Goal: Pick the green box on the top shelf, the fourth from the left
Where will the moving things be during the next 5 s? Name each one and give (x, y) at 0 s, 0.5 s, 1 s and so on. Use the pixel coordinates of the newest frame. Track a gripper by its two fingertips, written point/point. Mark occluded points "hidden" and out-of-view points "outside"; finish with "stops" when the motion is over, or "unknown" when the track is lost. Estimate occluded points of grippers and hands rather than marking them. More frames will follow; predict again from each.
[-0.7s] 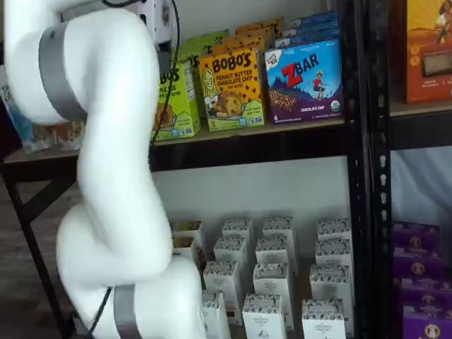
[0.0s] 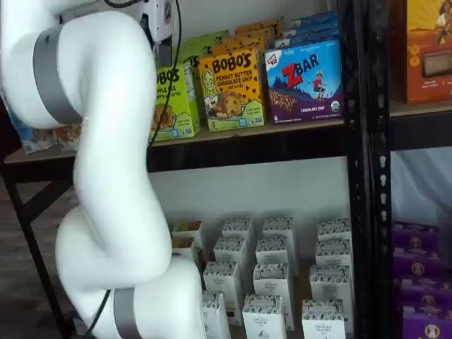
white gripper with black fingers: (150, 74)/(155, 69) (150, 73)/(154, 68) (150, 72)/(154, 68) (151, 72)/(155, 68) (155, 73)/(159, 69) (158, 77)/(162, 72) (162, 82)/(165, 76) (164, 86)/(168, 80) (167, 91)/(170, 84) (169, 94)/(171, 87) (170, 95)/(172, 89)

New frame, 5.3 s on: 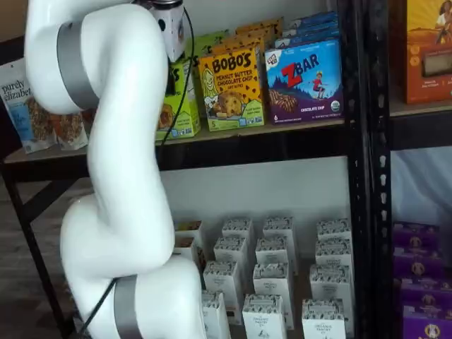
green Bobo's apple pie box: (167, 102) (167, 102) (167, 101) (167, 101) (167, 100) (167, 100) (166, 98) (165, 102) (163, 105) (162, 109) (161, 117)
white gripper with black fingers: (171, 95)/(172, 91) (171, 94)/(172, 90) (171, 93)/(171, 89) (170, 92)/(171, 88) (170, 91)/(171, 88) (170, 90)/(171, 87) (168, 88)/(170, 85) (165, 91)/(167, 87) (163, 93)/(165, 89) (161, 97)/(163, 93) (162, 106)/(165, 101)

